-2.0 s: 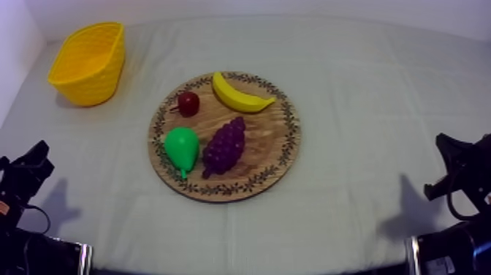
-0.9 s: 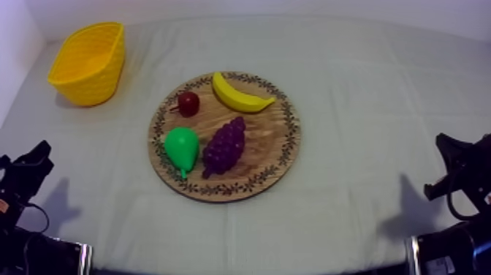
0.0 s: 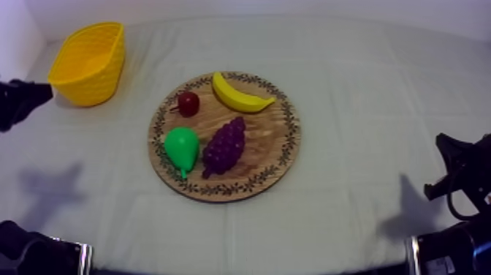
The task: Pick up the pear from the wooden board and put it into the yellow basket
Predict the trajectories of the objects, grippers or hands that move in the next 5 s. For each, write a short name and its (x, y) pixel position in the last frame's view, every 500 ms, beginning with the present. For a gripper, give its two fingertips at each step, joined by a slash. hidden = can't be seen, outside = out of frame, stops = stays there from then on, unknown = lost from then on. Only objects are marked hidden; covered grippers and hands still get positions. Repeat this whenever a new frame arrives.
robot's left gripper: (50, 97)/(51, 97) (65, 67)/(65, 67) (110, 67)/(110, 67) (148, 64)/(148, 64) (149, 71)/(166, 71) (140, 76)/(182, 73) (136, 88)/(196, 87) (139, 107)/(198, 112) (146, 135)/(200, 143) (149, 146)/(200, 154) (157, 146)/(202, 154)

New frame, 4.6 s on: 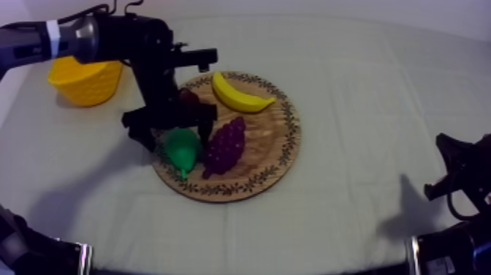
green pear: (182, 150) (182, 150) (180, 145) (173, 120) (166, 94) (146, 72) (127, 50) (99, 36) (71, 30) (61, 26) (69, 30)
robot's left gripper: (151, 145)/(201, 154) (158, 147)/(201, 155) (162, 151)/(196, 158) (162, 136)/(197, 142) (144, 98)/(182, 99) (136, 68)/(174, 65) (117, 59)/(153, 55) (74, 45)/(106, 37) (50, 41)/(80, 31) (46, 35)/(75, 26) (58, 41)/(86, 32)

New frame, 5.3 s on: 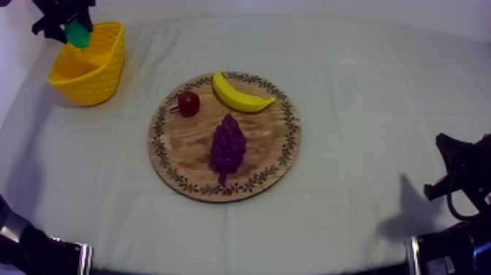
green pear: (77, 35) (82, 46) (92, 65) (88, 59) stops
robot's left gripper: (66, 45)/(92, 37) (75, 54)/(101, 46) (71, 65)/(101, 55) (71, 65)/(106, 54) (65, 60)/(100, 48) (52, 50)/(90, 36) (38, 44)/(75, 31) (29, 55)/(59, 43) (25, 78)/(46, 71) (24, 91)/(37, 87) (33, 107)/(36, 106)

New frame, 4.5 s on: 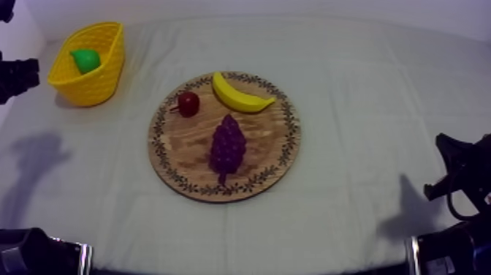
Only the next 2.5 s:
robot's left gripper: (24, 91)/(37, 87) (33, 107)/(36, 106) (37, 123)/(37, 123) (46, 147)/(46, 147) (42, 148)/(42, 148) (42, 147)/(42, 147)

